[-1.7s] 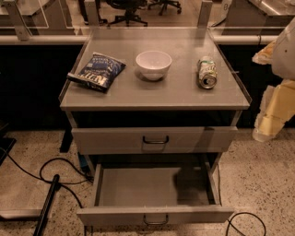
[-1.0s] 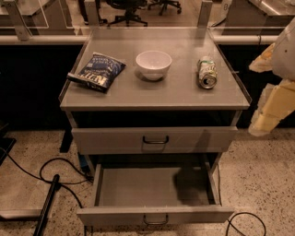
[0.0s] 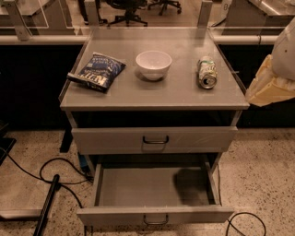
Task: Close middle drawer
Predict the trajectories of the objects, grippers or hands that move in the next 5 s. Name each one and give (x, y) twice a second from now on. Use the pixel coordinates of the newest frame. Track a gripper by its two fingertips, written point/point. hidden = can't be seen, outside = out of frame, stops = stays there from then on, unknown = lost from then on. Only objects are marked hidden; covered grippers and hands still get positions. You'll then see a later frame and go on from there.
robot gripper with yellow fingers: (249, 101)/(247, 95) (248, 104)/(246, 97) (239, 127)/(238, 121) (228, 160)/(227, 155) (220, 191)/(218, 186) (212, 207)/(211, 202) (204, 222)/(203, 217) (199, 233)/(197, 227) (193, 234)/(192, 228) (186, 234)/(185, 229) (184, 234)/(183, 230)

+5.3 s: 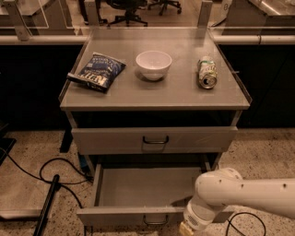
gray drawer with black handle: (154, 192) (154, 192) (154, 192) (154, 192) (154, 192) (154, 184) (154, 183) (154, 183) (154, 183) (154, 182) (154, 180)
robot gripper with yellow fingers: (183, 233)/(182, 228) (183, 229)/(182, 224) (182, 229)/(182, 221) (180, 231)/(182, 219) (179, 233)/(182, 217) (171, 234)/(183, 205) (173, 234)/(183, 206) (179, 230)/(182, 214) (184, 221)/(184, 212) (186, 213)/(185, 208) (184, 206)/(183, 201)

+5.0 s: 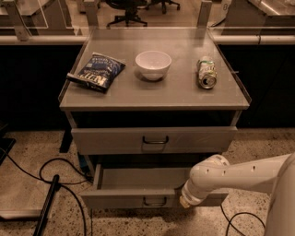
gray drawer with black handle: (154, 180) (154, 178) (154, 176) (154, 173) (153, 171) stops
robot gripper with yellow fingers: (184, 206)/(183, 201) (184, 206)/(183, 198) (180, 209)/(184, 194) (175, 214)/(185, 189) (170, 218)/(187, 183) (174, 215)/(185, 190) (182, 208)/(183, 200) (183, 202)/(182, 197) (180, 195)/(179, 191) (178, 191)/(178, 186) (178, 189)/(178, 184)

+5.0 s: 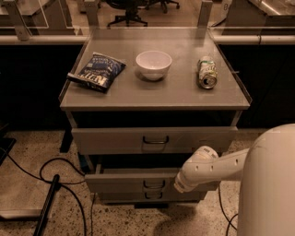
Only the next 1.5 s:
gray drawer with black handle: (153, 168) (153, 165) (153, 163) (153, 161)
robot gripper with yellow fingers: (178, 189)/(178, 184) (174, 194)/(179, 180) (169, 199)/(180, 175) (165, 202)/(180, 171)

